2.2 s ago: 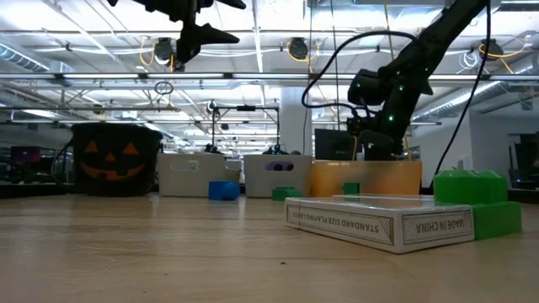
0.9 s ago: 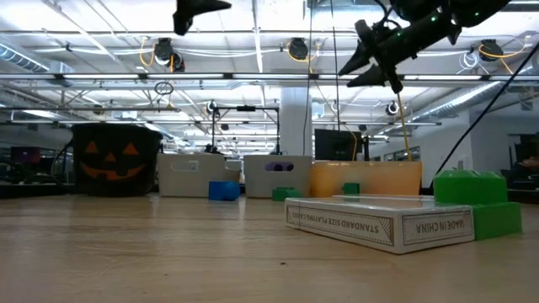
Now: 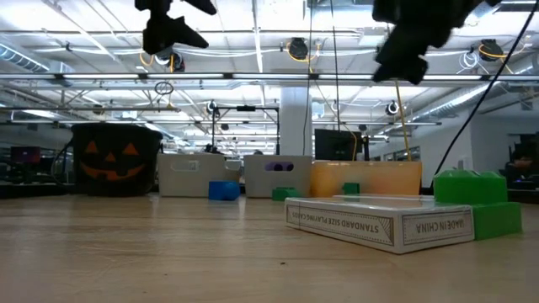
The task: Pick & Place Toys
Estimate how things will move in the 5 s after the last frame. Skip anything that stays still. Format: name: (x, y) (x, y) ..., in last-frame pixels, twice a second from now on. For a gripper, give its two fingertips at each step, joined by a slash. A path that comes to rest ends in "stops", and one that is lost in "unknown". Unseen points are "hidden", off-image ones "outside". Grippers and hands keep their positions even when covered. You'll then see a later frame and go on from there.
robot's left gripper: (209, 46)/(216, 14) (242, 43)/(251, 4) (209, 87)/(217, 72) (227, 107)/(252, 94) (235, 94)/(243, 79) (244, 95)/(230, 97) (235, 142)/(212, 147) (237, 155)/(213, 161) (240, 170)/(219, 177) (237, 176)/(215, 181) (231, 186)/(209, 191)
robot's right gripper: (371, 62)/(370, 79) (419, 102)/(411, 115) (427, 94)/(419, 108) (413, 104)/(409, 112) (426, 102)/(417, 104) (421, 87)/(418, 94) (404, 83)/(412, 93) (400, 83)/(408, 94) (404, 87)/(412, 97) (410, 93)/(417, 101) (410, 93)/(417, 101)

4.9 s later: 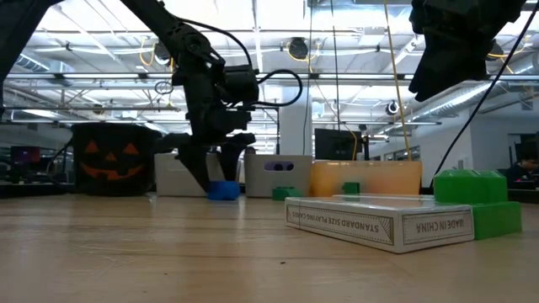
blue toy block: (224, 190) (222, 190) (287, 87) (316, 24) (321, 14) (323, 17) (323, 16) (323, 17) (332, 14) (343, 52) (353, 100)
robot's left gripper: (232, 186)/(209, 191) (228, 191)/(216, 194) (287, 112)/(283, 107) (319, 16)/outside (322, 26)/(324, 12) (322, 25)/(323, 9) (321, 24)/(322, 9) (322, 27)/(323, 4) (313, 25)/outside outside outside
robot's right gripper: (410, 93)/(417, 101) (410, 93)/(417, 101) (397, 80)/(403, 90) (362, 28)/(364, 45) outside/(340, 21) outside/(328, 22) (327, 3)/(328, 16) (328, 4)/(329, 16) outside/(335, 11) (340, 45)/(342, 54) (358, 122)/(362, 126)

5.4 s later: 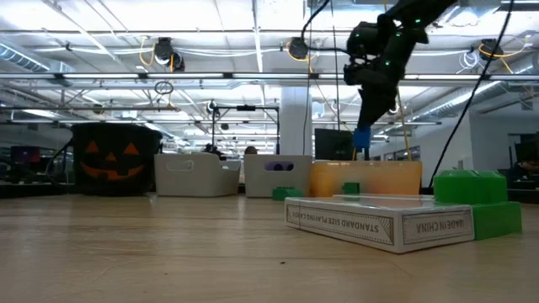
blue toy block: (361, 138) (364, 148) (367, 159) (371, 162) (370, 166) hidden hidden hidden hidden hidden hidden
robot's left gripper: outside outside outside outside outside outside outside outside outside outside (265, 14)/outside
robot's right gripper: (361, 129)/(363, 130) (370, 148)/(372, 149) (369, 161)/(370, 161) (371, 158)/(372, 157) (372, 162)/(373, 161) (378, 170)/(379, 169) (373, 171)/(374, 170) (373, 166)/(375, 164) (361, 113)/(369, 115) (351, 28)/(355, 48) (374, 4)/(365, 45)

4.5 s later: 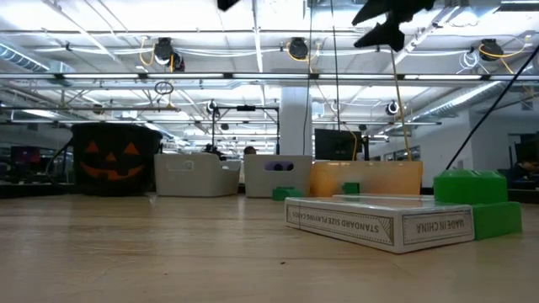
large green toy block: (475, 205) (475, 205) (475, 205) (475, 205) (475, 205) (475, 205) (471, 182) (467, 159) (438, 122) (383, 79) (371, 102)
robot's left gripper: outside (265, 14)/outside (255, 38)/(255, 1) (255, 42)/(255, 5) (255, 42)/(255, 5) (255, 42)/(255, 5) (255, 42)/(255, 5) (255, 42)/(255, 5) (256, 44)/(257, 8) (259, 52)/(262, 19) (259, 51)/(261, 17)
robot's right gripper: (351, 28)/(355, 48) (374, 4)/(365, 45) (492, 74)/(443, 115) (505, 140)/(438, 161) (505, 178)/(436, 183) (487, 169)/(438, 175) (497, 195)/(449, 197) (485, 190)/(459, 193) (470, 97)/(451, 110) (380, 70)/(377, 78) (357, 100)/(361, 103)

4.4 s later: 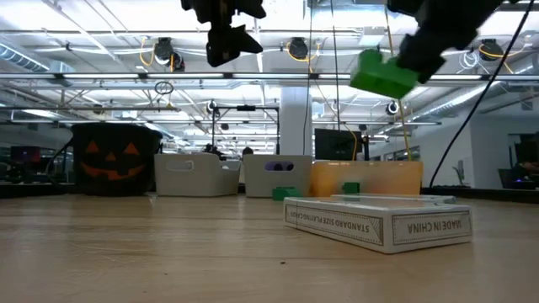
large green toy block: (385, 75) (373, 98) (361, 121) (354, 148) (351, 173) hidden hidden hidden hidden hidden hidden
robot's left gripper: (259, 51)/(261, 18) (259, 51)/(261, 17) (260, 50)/(262, 16) (265, 3)/outside outside outside outside outside outside outside outside
robot's right gripper: (398, 68)/(392, 79) (351, 91)/(355, 94) (363, 110)/(369, 112) (355, 145)/(361, 147) (351, 168)/(358, 169) (353, 170)/(359, 170) (347, 168)/(358, 170) (329, 123)/(342, 131) (317, 55)/(324, 74) (336, 9)/(342, 55) (345, 45)/(351, 90)

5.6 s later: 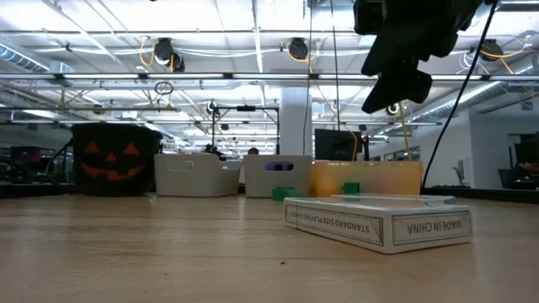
robot's right gripper: (361, 76)/(364, 110) (333, 28)/(343, 87) (333, 34)/(342, 90) (349, 9)/(358, 90) (330, 23)/(351, 92) (332, 28)/(354, 92) (344, 44)/(360, 81) (354, 142)/(387, 159) (358, 178)/(387, 182) (378, 213)/(405, 207) (373, 212)/(400, 209)

